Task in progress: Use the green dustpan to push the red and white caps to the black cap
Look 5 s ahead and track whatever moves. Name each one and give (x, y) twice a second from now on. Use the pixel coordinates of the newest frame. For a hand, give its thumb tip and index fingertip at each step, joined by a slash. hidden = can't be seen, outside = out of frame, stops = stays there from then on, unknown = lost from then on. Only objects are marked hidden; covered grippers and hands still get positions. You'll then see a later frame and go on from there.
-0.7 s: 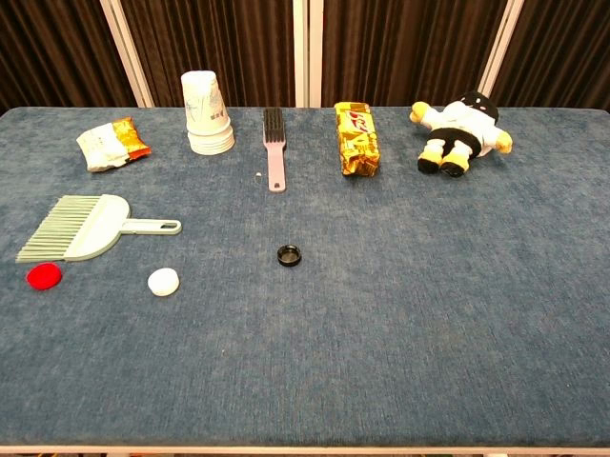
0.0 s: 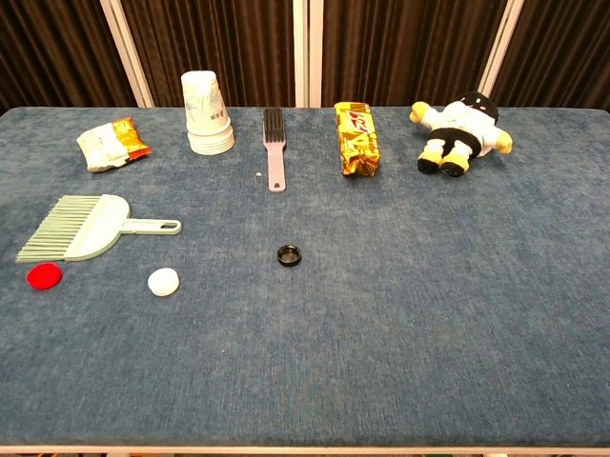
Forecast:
green dustpan brush: (90, 228) (90, 228) (90, 228) (90, 228) (90, 229) (88, 225) (65, 201) (16, 209) (44, 255) (127, 255) (209, 233)
white cap: (163, 282) (163, 282) (163, 282) (163, 282) (163, 282) (163, 282) (163, 282) (163, 282) (163, 282) (164, 282) (201, 277)
robot hand: outside (71, 209)/(104, 156) (120, 232)/(151, 185) (136, 240)/(161, 205) (141, 241)/(159, 218) (142, 230)/(153, 210) (109, 190)/(118, 163) (53, 192)/(59, 165) (86, 225)/(88, 202) (173, 226)/(175, 202) (254, 202)/(252, 180)

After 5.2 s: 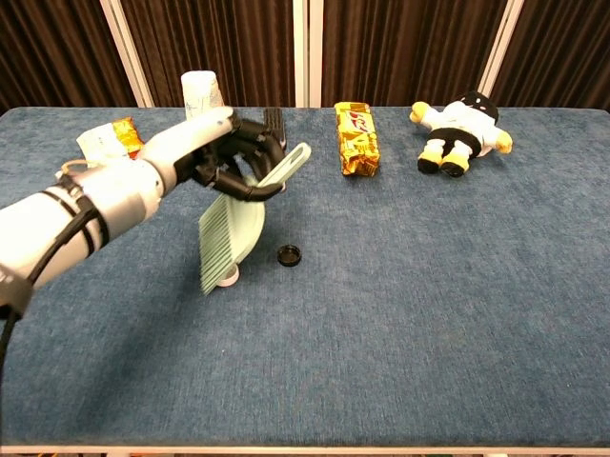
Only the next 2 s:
green dustpan brush: (239, 219) (212, 215) (254, 224) (298, 207) (166, 209)
red cap: hidden (222, 250) hidden hidden (286, 237)
white cap: (225, 273) (225, 272) (248, 269) (295, 264) (295, 264)
black cap: (289, 255) (289, 255) (289, 255) (308, 248) (308, 248)
robot hand: (282, 187)/(278, 167) (253, 178)/(252, 157) (292, 187)/(289, 167) (338, 166)/(335, 145) (216, 196)/(223, 172)

